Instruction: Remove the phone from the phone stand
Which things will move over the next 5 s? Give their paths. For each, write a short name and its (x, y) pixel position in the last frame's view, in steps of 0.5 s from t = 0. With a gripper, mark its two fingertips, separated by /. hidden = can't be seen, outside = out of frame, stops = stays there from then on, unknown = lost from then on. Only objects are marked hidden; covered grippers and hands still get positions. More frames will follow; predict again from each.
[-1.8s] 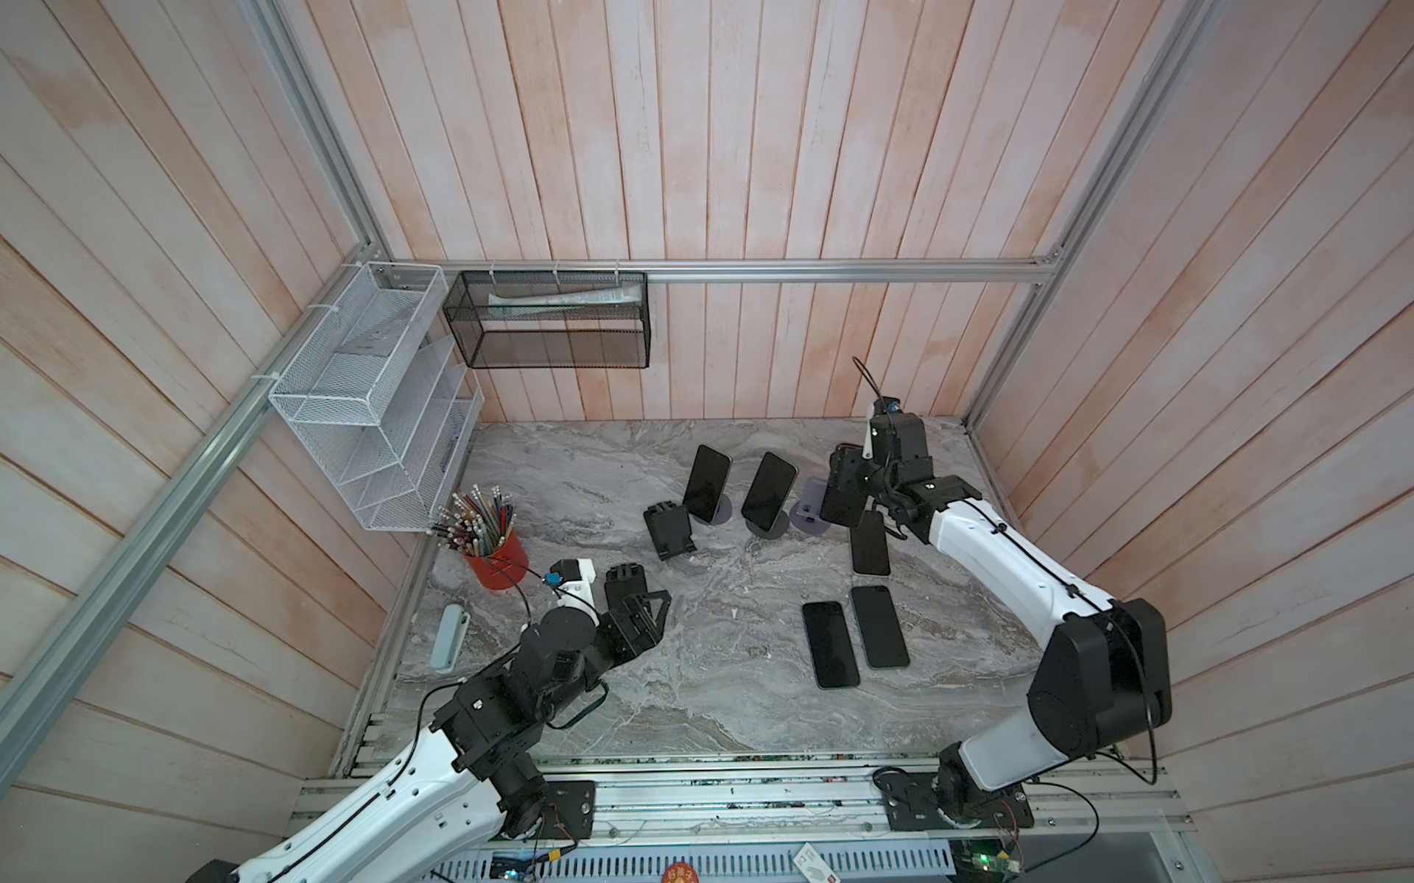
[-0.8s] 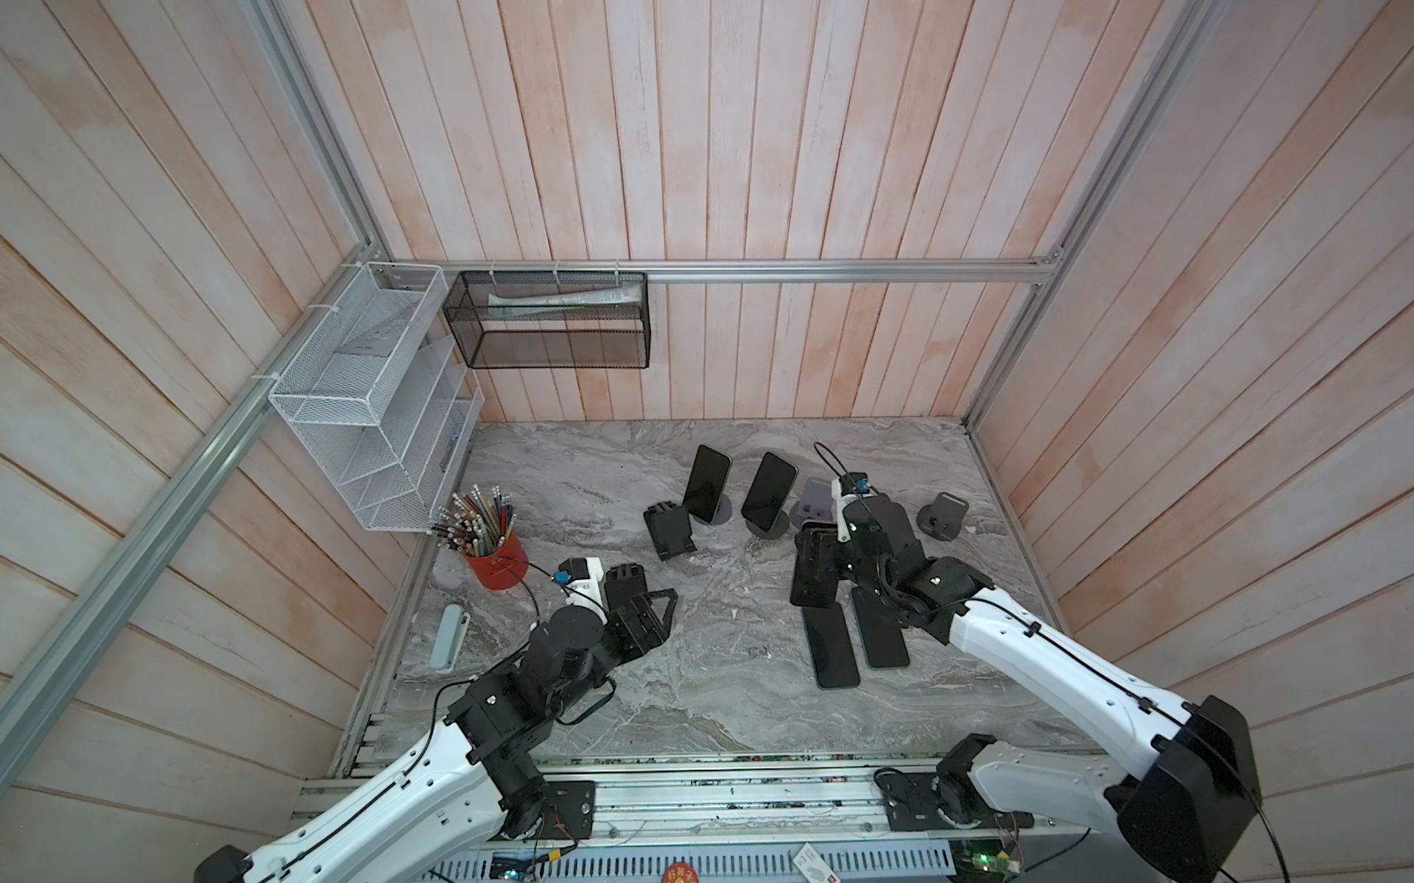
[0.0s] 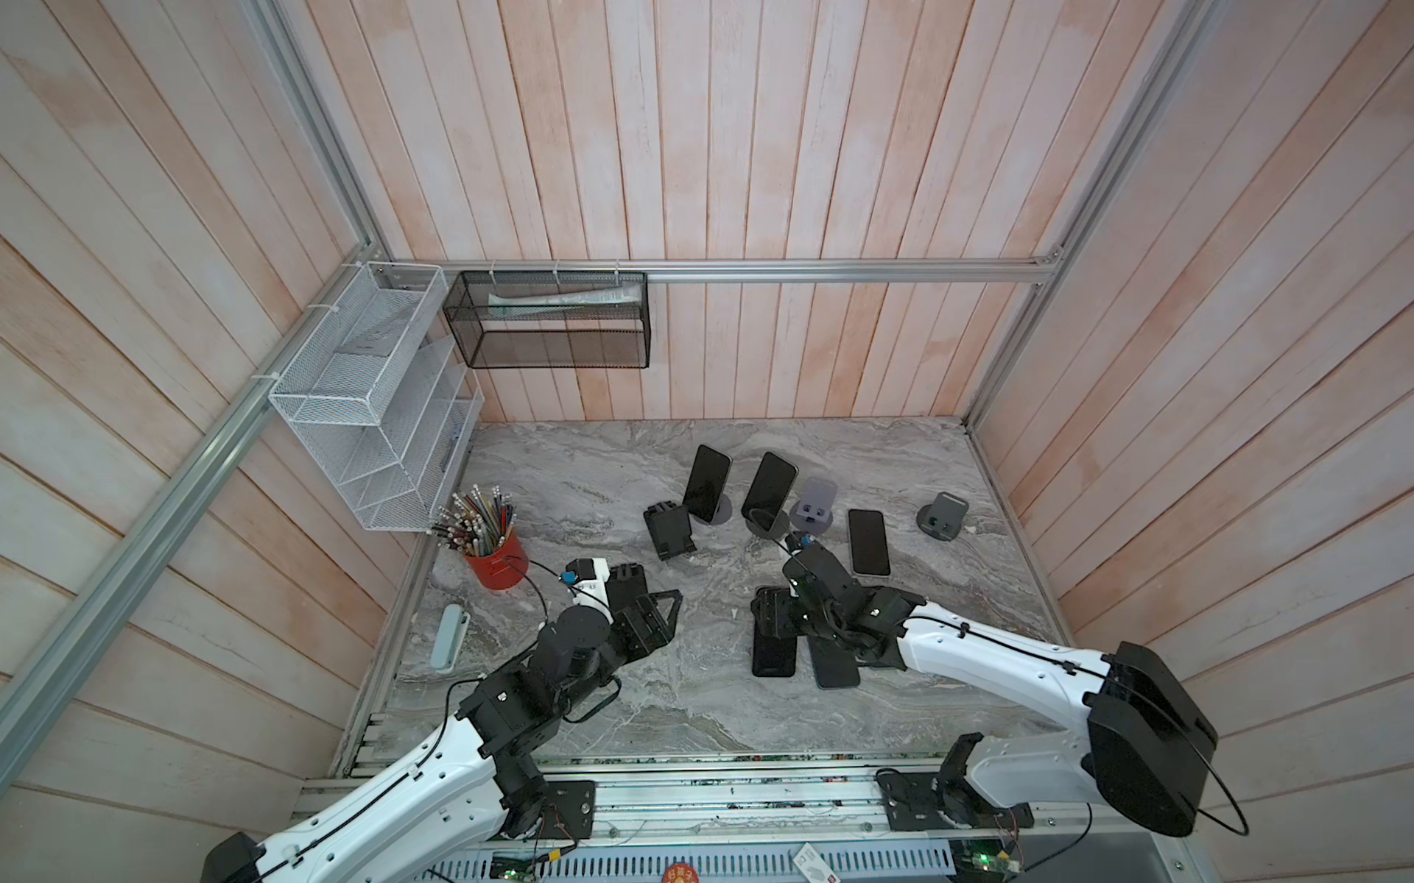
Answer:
robot's right gripper: (753, 605)/(789, 603) (749, 619)/(784, 617) (748, 629)/(784, 626) (742, 595)/(787, 590) (818, 514)/(868, 523) (828, 466)/(874, 480) (813, 466)/(853, 480) (805, 483)/(844, 495) (806, 509)/(845, 518) (818, 510)/(862, 517) (813, 497)/(849, 497)

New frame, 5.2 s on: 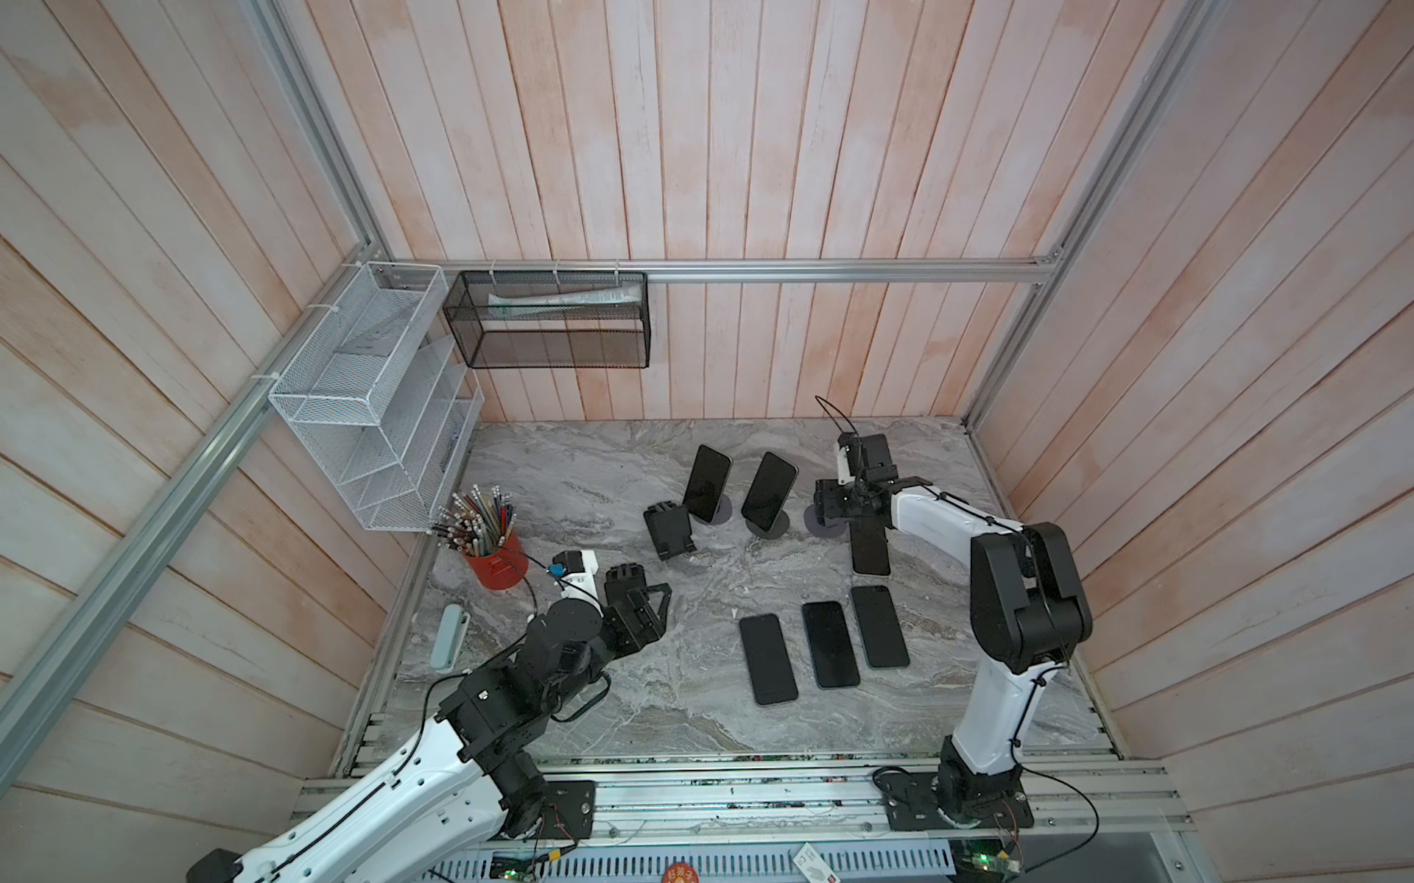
purple phone stand: (826, 510) (829, 507) (844, 478) (873, 451) (882, 463) (891, 474) stops
robot's right gripper: (814, 498)/(846, 498) (819, 497)/(847, 497) (840, 478)/(870, 480) (884, 446)/(913, 453) (880, 465)/(923, 473) (824, 490)/(855, 494) (776, 551)/(777, 551) (762, 538)/(762, 538) stops

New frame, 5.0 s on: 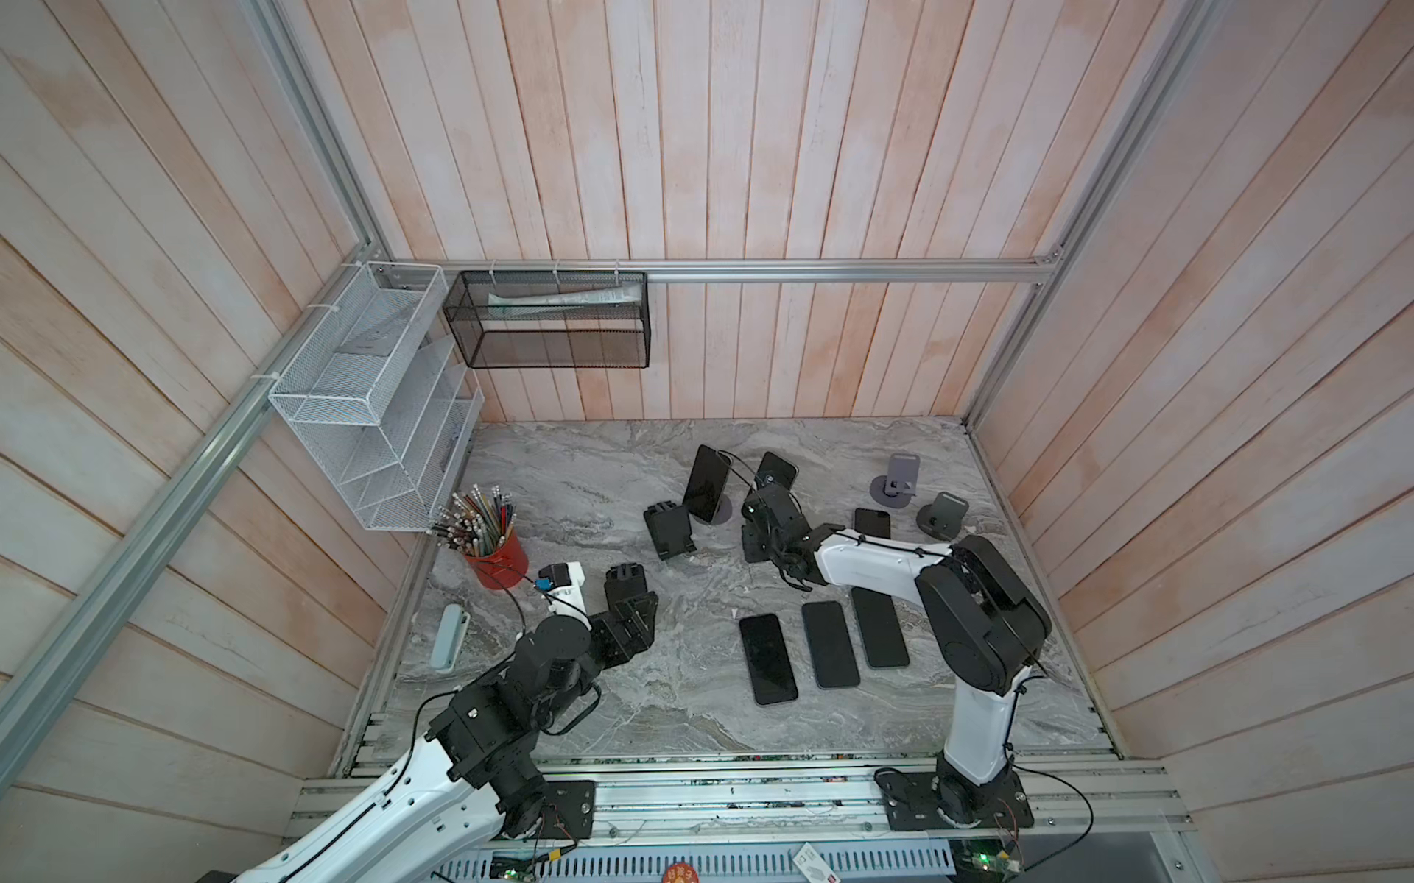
robot's right gripper: (757, 532)/(758, 532) (763, 532)/(764, 532) (768, 532)/(769, 532) (775, 531)/(776, 531) (779, 531)/(779, 531) (782, 530)/(783, 530) (765, 492)/(810, 491) (752, 443)/(804, 444) (750, 452)/(801, 453) (751, 453)/(795, 456) (751, 459)/(794, 462)

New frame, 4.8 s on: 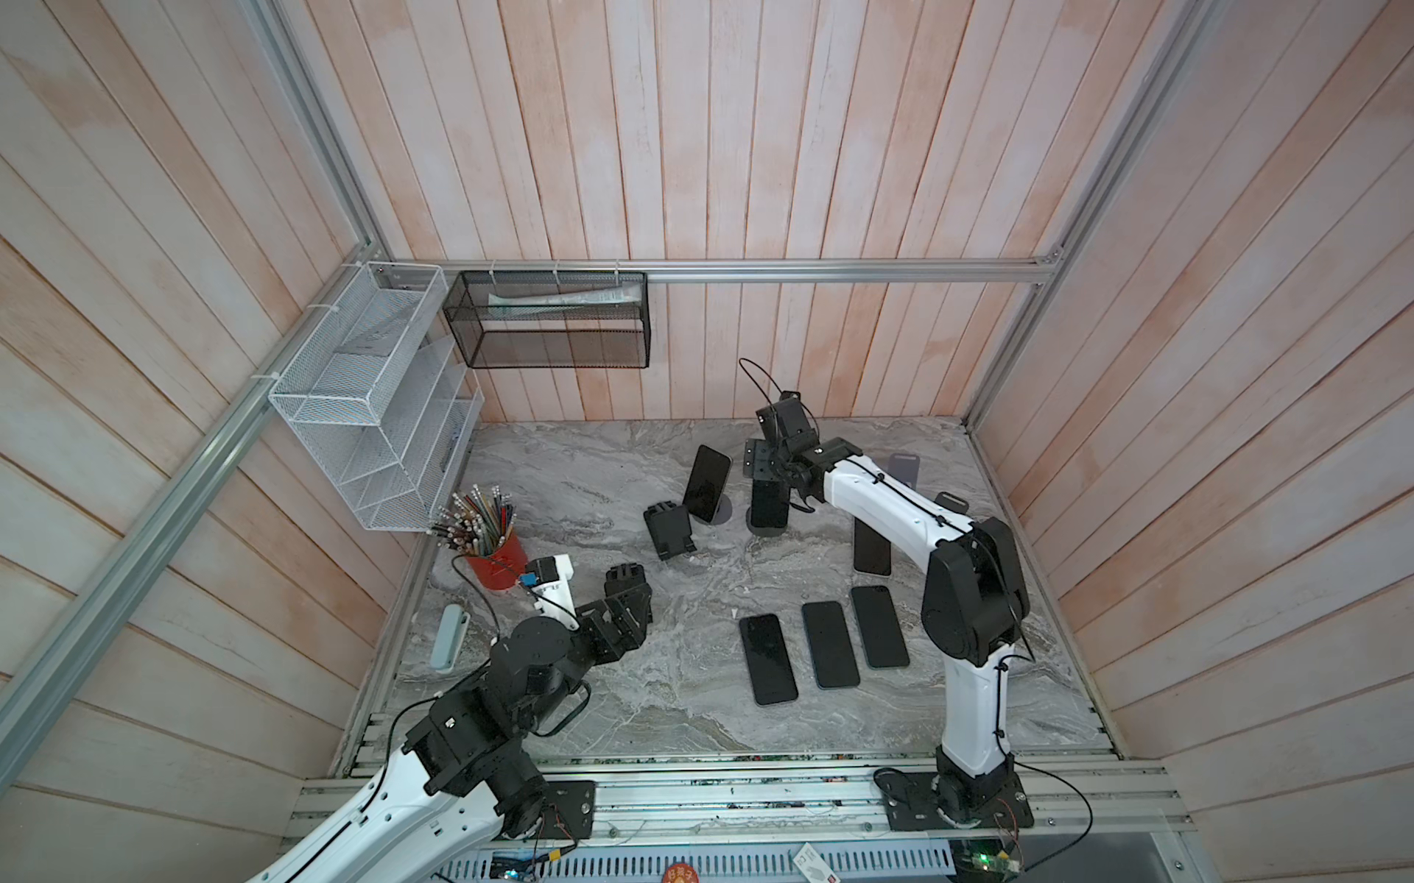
black phone: (769, 492) (769, 492) (769, 492) (775, 479) (819, 509) (828, 534) (824, 549) stops
robot's left gripper: (605, 603)/(649, 589) (604, 604)/(648, 590) (603, 605)/(648, 591) (605, 603)/(651, 589) (615, 598)/(663, 585) (617, 593)/(664, 580) (629, 598)/(678, 584) (635, 593)/(682, 580) (637, 591)/(682, 575) (635, 589)/(682, 572) (636, 526)/(691, 518)
robot's right gripper: (751, 456)/(795, 460) (751, 463)/(789, 466) (751, 464)/(788, 466) (759, 453)/(797, 455) (804, 475)/(845, 475) (810, 514)/(847, 516) (805, 516)/(841, 519) (803, 524)/(838, 528) (802, 525)/(836, 529) (798, 522)/(834, 527) (817, 508)/(860, 515)

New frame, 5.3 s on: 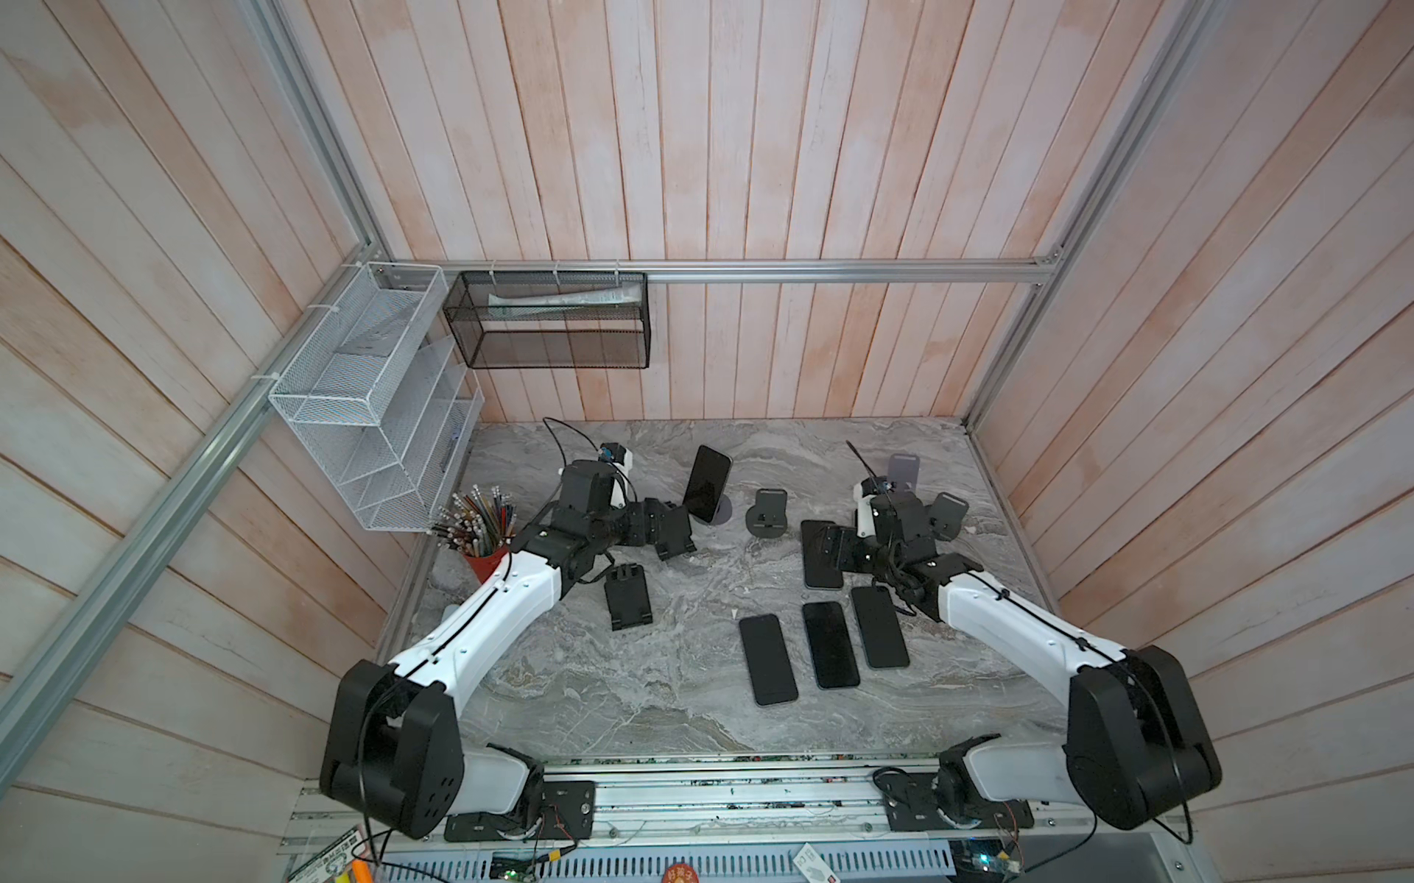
black folding phone stand: (669, 530) (669, 530) (670, 530) (669, 528) (650, 518) (610, 497) stops
robot's left gripper: (625, 509)/(665, 511) (646, 502)/(678, 509) (657, 516)/(676, 520) (665, 522)/(670, 523) (659, 521)/(661, 522) (610, 497)/(612, 497) (602, 500)/(627, 497) (601, 460)/(640, 457) (682, 540)/(704, 539) (694, 528)/(711, 525) (702, 512)/(723, 514)
robot's right gripper: (814, 537)/(856, 542) (808, 546)/(848, 550) (815, 537)/(854, 541) (822, 533)/(863, 537) (824, 536)/(865, 539) (825, 538)/(866, 541) (823, 539)/(864, 542) (812, 540)/(849, 543) (823, 548)/(851, 551) (838, 560)/(869, 568) (829, 556)/(871, 565)

